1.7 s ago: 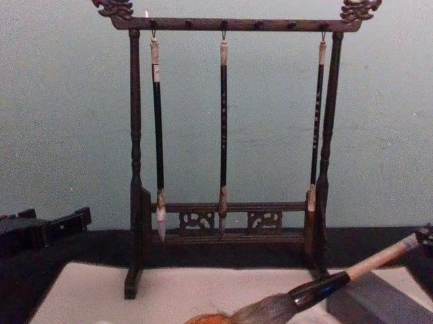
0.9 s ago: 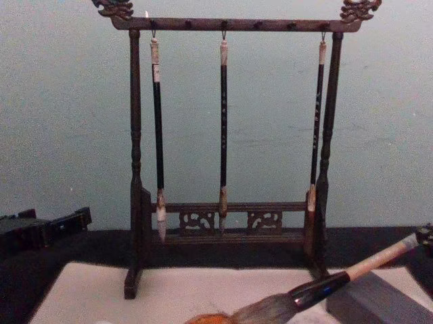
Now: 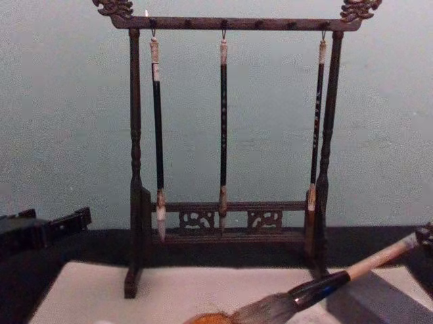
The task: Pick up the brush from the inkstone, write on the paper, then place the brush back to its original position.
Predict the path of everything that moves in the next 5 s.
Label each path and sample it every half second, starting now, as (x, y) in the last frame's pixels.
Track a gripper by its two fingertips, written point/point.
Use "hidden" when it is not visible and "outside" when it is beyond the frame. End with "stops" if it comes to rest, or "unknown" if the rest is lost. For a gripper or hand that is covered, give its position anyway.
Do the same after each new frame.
robot's right gripper: (421, 230)/outside (427, 215)/outside outside outside (418, 210)/outside (400, 207)/(423, 254) (394, 203)/(416, 250) (394, 203)/(415, 250) (396, 210)/(411, 242) (403, 222)/(407, 233) (403, 218)/(407, 228)

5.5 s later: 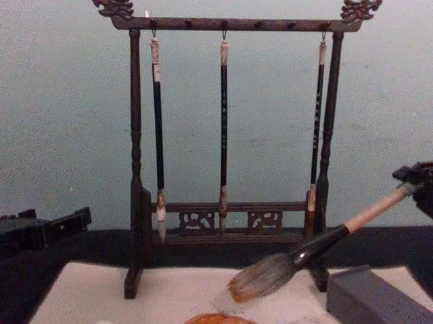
large calligraphy brush: (313, 248) (292, 223) (268, 209) (244, 222) (224, 265) (228, 289) (260, 294) (272, 265) (233, 242) (215, 265) (241, 278)
robot's right gripper: (404, 176)/(407, 185) (368, 116)/(373, 125) (284, 44)/(292, 50) (244, 79)/(254, 81) (206, 114)/(217, 115) (209, 146)/(219, 146) (249, 149)/(258, 148) (275, 125)/(285, 125) (227, 81)/(237, 84) (212, 126)/(223, 128) (238, 151)/(247, 152)

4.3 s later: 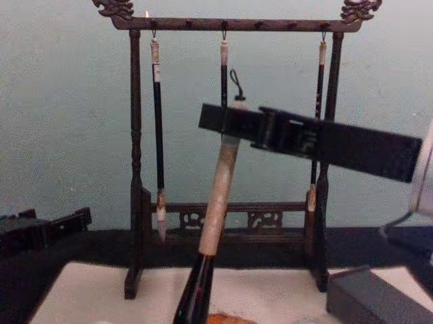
large calligraphy brush: (205, 261) (231, 273) (256, 285) (266, 265) (234, 254) (215, 275) (238, 293) (277, 296) (288, 274) (267, 254) (260, 243)
robot's right gripper: (210, 111)/(220, 113) (228, 146)/(238, 147) (257, 151)/(266, 152) (284, 137)/(293, 138) (235, 96)/(245, 98) (214, 135)/(225, 137) (242, 153)/(252, 153) (281, 159)/(290, 159) (298, 139)/(307, 140) (276, 110)/(286, 111) (274, 103)/(284, 104)

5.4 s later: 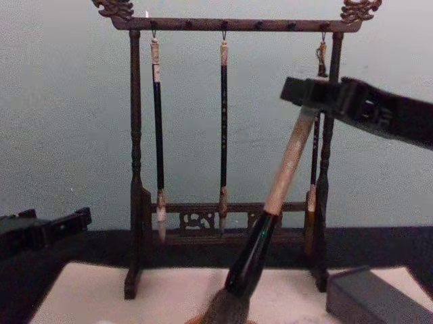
large calligraphy brush: (264, 228) (284, 208) (293, 231) (301, 254) (307, 270) (310, 281) (313, 290) (313, 292) (312, 293) (312, 294) (315, 298)
robot's right gripper: (291, 86)/(300, 91) (341, 77)/(348, 86) (382, 108)/(387, 118) (393, 162)/(398, 172) (397, 198)/(400, 209) (394, 220)/(397, 230) (395, 227)/(399, 237) (395, 229)/(399, 239) (393, 230)/(396, 240) (392, 228)/(397, 241) (386, 214)/(401, 253)

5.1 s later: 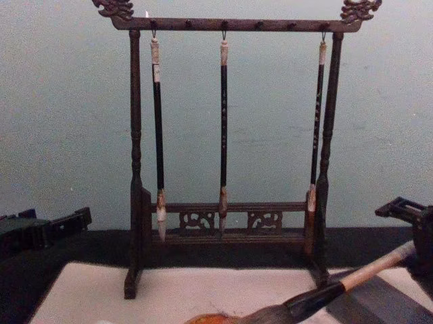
robot's right gripper: (386, 212)/(402, 256) (386, 209)/(405, 260) (407, 208)/outside (396, 180)/outside (368, 185)/(422, 189) (366, 204)/(422, 199) stops

